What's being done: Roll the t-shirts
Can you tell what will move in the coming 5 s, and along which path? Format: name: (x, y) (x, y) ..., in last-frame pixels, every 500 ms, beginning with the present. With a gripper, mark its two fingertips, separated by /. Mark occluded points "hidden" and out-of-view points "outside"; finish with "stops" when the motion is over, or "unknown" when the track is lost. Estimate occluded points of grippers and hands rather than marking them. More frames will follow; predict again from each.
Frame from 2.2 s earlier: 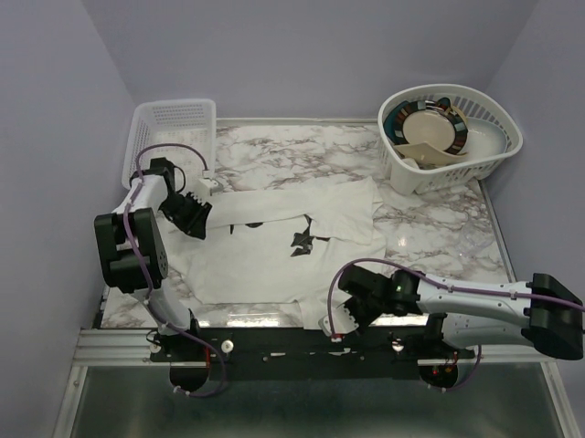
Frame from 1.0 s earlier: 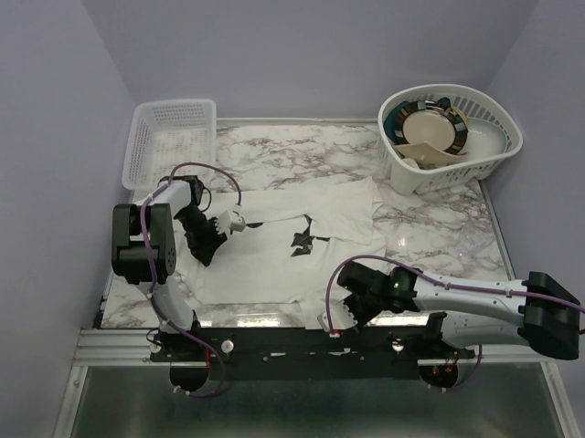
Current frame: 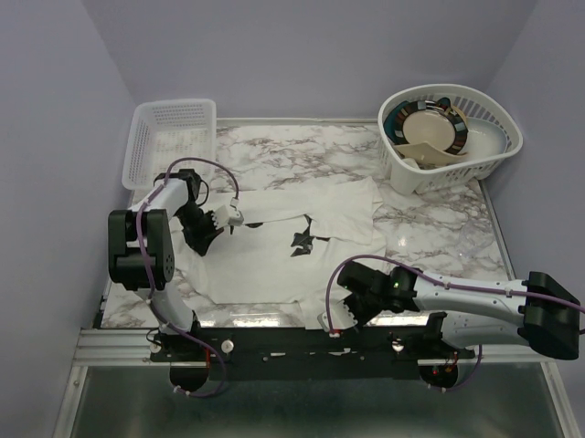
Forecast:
white t-shirt: (280, 245) (280, 244) (281, 242) (280, 238) (276, 231) (276, 228) (274, 226) (272, 224) stops
robot's left gripper: (205, 256)/(205, 256) (195, 250)/(195, 250) (189, 255)/(189, 255) (169, 255)/(169, 255) (167, 260)/(167, 260) (161, 249)/(161, 249) (152, 239)/(152, 239) (156, 238)/(156, 238) (155, 227)/(155, 227) (160, 220)/(160, 220) (157, 212)/(164, 213)
robot's right gripper: (353, 309)/(353, 309) (357, 300)/(357, 300) (359, 296)/(359, 296) (369, 276)/(369, 276) (386, 246)/(386, 246) (368, 217)/(368, 217) (360, 201)/(360, 201) (351, 184)/(351, 184) (351, 182)/(351, 182) (356, 183)/(356, 183) (359, 187)/(359, 187)

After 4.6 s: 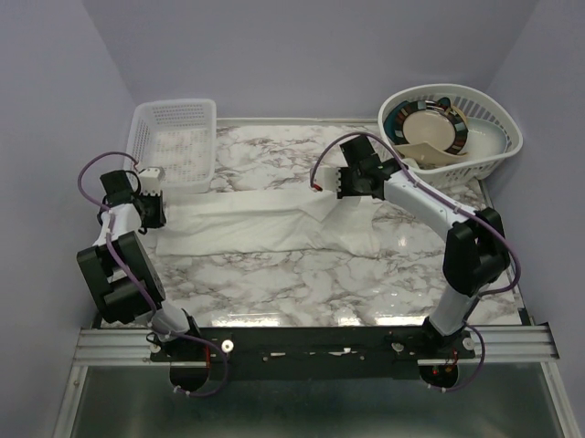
robot's left gripper: (164, 220)/(164, 220) (154, 211)/(163, 212) (166, 237)/(172, 238) (167, 238)/(173, 239) (168, 239)/(172, 240) (165, 239)/(167, 241) (156, 234)/(168, 240) (159, 237)/(172, 240) (161, 235)/(173, 238) (162, 239)/(174, 241) (162, 240)/(175, 242)
robot's right gripper: (357, 184)/(357, 184) (360, 188)/(360, 188) (384, 217)/(387, 201) (379, 256)/(381, 238) (372, 255)/(374, 242) (389, 254)/(389, 251) (380, 220)/(382, 203) (352, 213)/(351, 197) (330, 220)/(325, 203) (328, 223)/(322, 210) (327, 228)/(322, 219)

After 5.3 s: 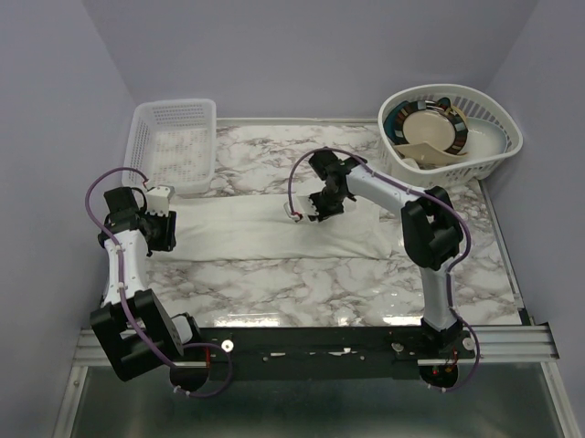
robot's left gripper: (162, 240)/(175, 242) (163, 241)/(176, 243) (165, 239)/(177, 241) (215, 208)/(227, 213) (279, 181)/(292, 186) (294, 191)/(306, 195) (304, 197)/(309, 199) (307, 193)/(307, 193) (306, 181)/(306, 181) (294, 190)/(294, 190) (278, 179)/(287, 184)
robot's right gripper: (323, 219)/(322, 218) (315, 205)/(315, 205) (310, 180)/(311, 166) (341, 186)/(347, 173) (356, 217)/(362, 207) (361, 222)/(368, 213) (366, 222)/(374, 212) (369, 223)/(376, 214) (370, 225)/(376, 218) (366, 209)/(371, 204) (366, 207)/(372, 201)

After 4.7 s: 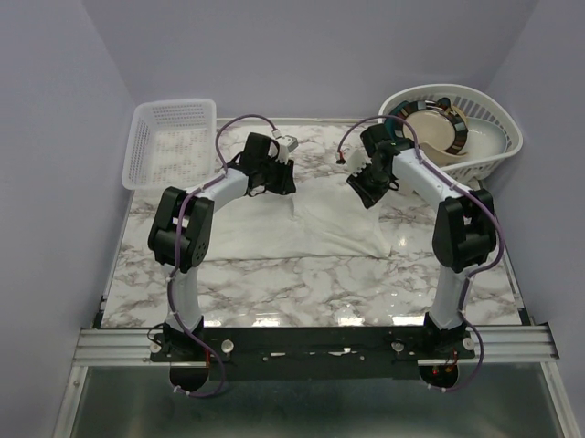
robot's left gripper: (289, 187)/(294, 189) (266, 194)/(268, 195) (244, 238)/(244, 238) (229, 240)/(229, 240) (221, 237)/(222, 239) (202, 244)/(205, 248) (194, 245)/(197, 248) (189, 245)/(192, 249) (183, 249)/(188, 257) (184, 248)/(184, 248) (186, 256)/(186, 256)
robot's right gripper: (366, 207)/(371, 201) (366, 207)/(370, 200) (354, 196)/(358, 191) (360, 196)/(362, 191) (368, 225)/(374, 208) (373, 260)/(377, 246) (374, 257)/(374, 257) (382, 255)/(382, 255) (389, 235)/(392, 227) (352, 224)/(352, 224) (351, 212)/(351, 212)

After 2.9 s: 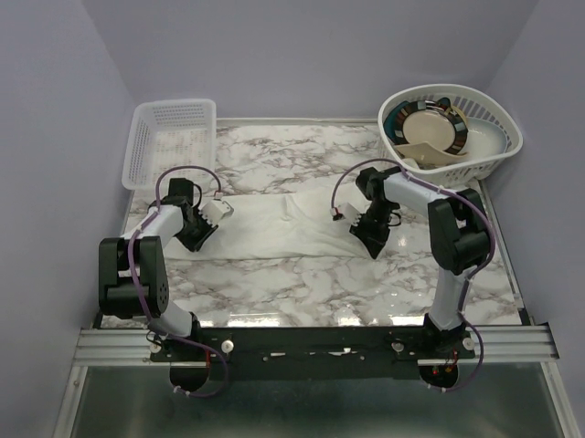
white t-shirt: (274, 224) (276, 223) (277, 223) (279, 223) (281, 223) (282, 223) (284, 223) (286, 223) (287, 223) stops
robot's left gripper: (195, 245)/(198, 248) (190, 244)/(192, 247) (184, 251)/(188, 258) (183, 246)/(183, 246) (185, 254)/(185, 254) (193, 251)/(193, 252) (196, 250)/(196, 250) (173, 253)/(173, 253) (147, 250)/(147, 250) (163, 242)/(163, 242) (194, 253)/(194, 253)
robot's right gripper: (373, 257)/(373, 257) (380, 258)/(380, 258) (393, 245)/(395, 238) (359, 219)/(359, 219) (352, 219)/(352, 219) (337, 172)/(337, 172) (338, 162)/(338, 162) (345, 192)/(345, 192) (346, 191)/(346, 191) (347, 183)/(347, 183) (344, 180)/(344, 180)

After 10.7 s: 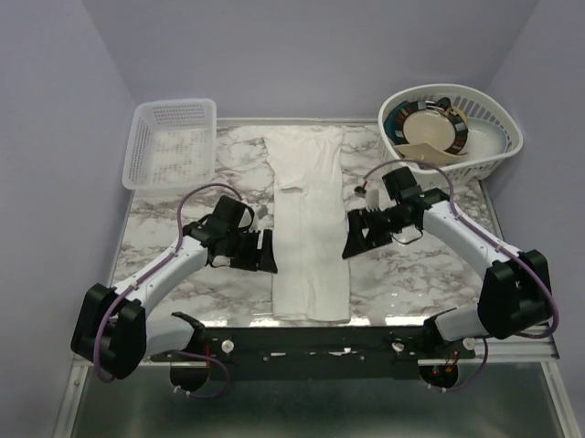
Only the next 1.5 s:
robot's left gripper: (259, 268)/(277, 269) (262, 299)/(277, 293) (270, 312)/(282, 309) (272, 314)/(278, 312)
robot's right gripper: (342, 255)/(359, 250) (343, 302)/(361, 312) (342, 310)/(354, 316) (340, 315)/(350, 318)

